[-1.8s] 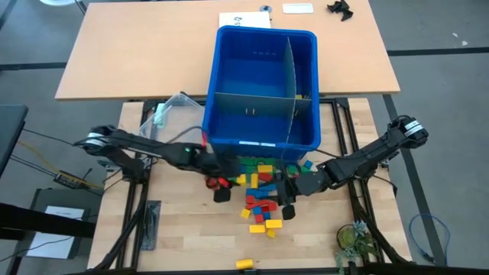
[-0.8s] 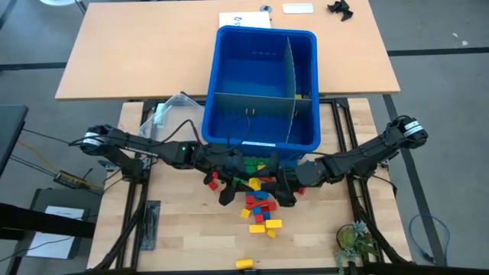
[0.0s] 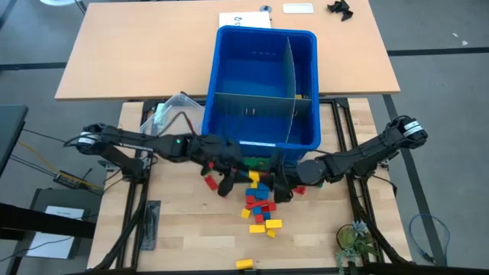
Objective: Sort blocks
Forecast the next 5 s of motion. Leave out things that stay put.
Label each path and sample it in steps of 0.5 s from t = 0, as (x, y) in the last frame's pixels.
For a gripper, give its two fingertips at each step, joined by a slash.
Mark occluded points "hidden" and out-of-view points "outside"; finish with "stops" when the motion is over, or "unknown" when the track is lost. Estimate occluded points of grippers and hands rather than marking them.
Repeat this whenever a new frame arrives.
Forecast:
yellow cube block: (254, 176) (258, 132) (286, 89) (301, 88) (299, 95) stops
robot's left gripper: (252, 173)/(251, 181) (228, 139)/(231, 147) (230, 150)/(232, 158) (231, 151)/(233, 159) (240, 162)/(241, 171) (254, 174)/(252, 187) (259, 178)/(251, 186) (259, 181)/(251, 187) (255, 181)/(251, 186) (262, 171)/(259, 177) (263, 162)/(261, 170)
robot's right gripper: (252, 177)/(251, 170) (254, 132)/(258, 125) (286, 86)/(291, 81) (298, 88)/(307, 81) (289, 116)/(297, 103) (285, 154)/(288, 139) (286, 160)/(290, 147) (286, 164)/(290, 152) (286, 164)/(289, 152) (286, 167)/(288, 156) (289, 181)/(288, 169)

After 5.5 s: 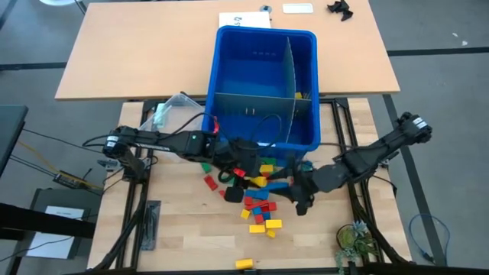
yellow cylinder block: (258, 181) (259, 184) (261, 186) (261, 185) (278, 139) (295, 94) hidden hidden hidden hidden hidden
robot's left gripper: (262, 177)/(259, 186) (261, 181)/(259, 189) (264, 185)/(262, 193) (264, 179)/(262, 190) (233, 125)/(236, 139) (224, 137)/(228, 149) (235, 157)/(237, 169) (239, 170)/(239, 182) (233, 186)/(231, 198) (233, 181)/(232, 193) (235, 180)/(234, 192)
robot's right gripper: (270, 191)/(267, 179) (264, 188)/(261, 178) (264, 190)/(260, 182) (263, 187)/(260, 181) (271, 140)/(274, 132) (295, 93)/(299, 87) (304, 86)/(312, 80) (289, 121)/(294, 112) (280, 171)/(280, 160) (279, 219)/(278, 208) (283, 230)/(279, 216)

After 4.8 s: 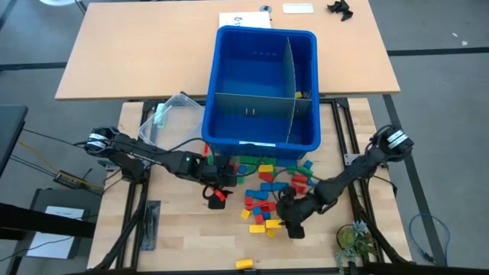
thick yellow rectangular block: (274, 224) (273, 223) (271, 221) (280, 184) (293, 116) (307, 86) hidden hidden hidden hidden hidden
robot's left gripper: (234, 181)/(232, 193) (236, 180)/(236, 192) (236, 179)/(236, 191) (237, 178)/(238, 190) (239, 177)/(240, 188) (241, 176)/(242, 188) stops
robot's right gripper: (280, 226)/(278, 212) (279, 228)/(276, 214) (276, 224)/(274, 217) (281, 196)/(281, 188) (295, 116)/(300, 111) (305, 90)/(311, 87) (294, 106)/(305, 96) (279, 168)/(280, 152) (267, 188)/(266, 174) (263, 178)/(263, 167) (263, 174)/(263, 165)

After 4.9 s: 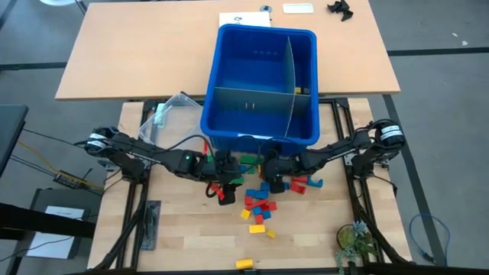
robot's left gripper: (240, 172)/(241, 184) (240, 173)/(241, 184) (259, 172)/(261, 184) (268, 161)/(271, 172) (267, 166)/(268, 177) (265, 167)/(267, 177) (266, 170)/(267, 180) (266, 172)/(266, 182) stops
robot's right gripper: (263, 173)/(263, 164) (270, 182)/(270, 173) (276, 187)/(280, 179) (284, 182)/(290, 177) (282, 182)/(288, 177) (281, 182)/(286, 177) (278, 185)/(283, 180) (278, 188)/(283, 182) (277, 190)/(284, 182) stops

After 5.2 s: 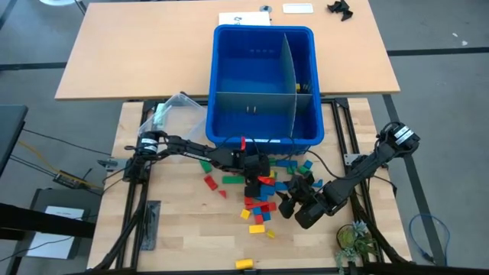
flat yellow rectangular block: (269, 175) (268, 174) (269, 176) (269, 176) (268, 179) (262, 183) (254, 189) (254, 187) (259, 173) (270, 121) (303, 86)
robot's left gripper: (262, 171)/(262, 183) (261, 172)/(261, 184) (267, 168)/(267, 180) (267, 174)/(266, 180) (268, 174)/(268, 181) (251, 175)/(250, 183) (250, 186)/(249, 193) (251, 183)/(250, 192) (237, 153)/(238, 163) (230, 149)/(231, 160) (234, 157)/(235, 166)
robot's right gripper: (277, 192)/(284, 183) (277, 193)/(283, 184) (276, 194)/(283, 185) (275, 194)/(282, 185) (281, 202)/(285, 190) (271, 207)/(271, 193) (258, 193)/(257, 184) (254, 190)/(254, 188) (259, 172)/(259, 169) (271, 121)/(273, 119) (302, 89)/(304, 88)

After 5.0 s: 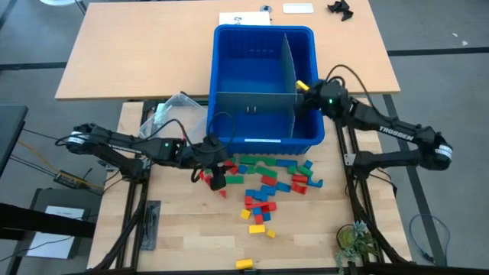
robot's left gripper: (234, 157)/(235, 166) (235, 156)/(237, 166) (236, 164)/(237, 174) (237, 177)/(237, 187) (238, 179)/(238, 189) (238, 178)/(239, 188) (239, 178)/(240, 187) (242, 177)/(243, 187) stops
robot's right gripper: (302, 89)/(304, 88) (302, 82)/(308, 80) (288, 107)/(295, 96) (282, 174)/(281, 161) (274, 214)/(269, 199) (272, 233)/(266, 219) (275, 242)/(268, 229) (273, 239)/(267, 228) (278, 218)/(275, 206) (274, 238)/(269, 226) (274, 236)/(269, 224)

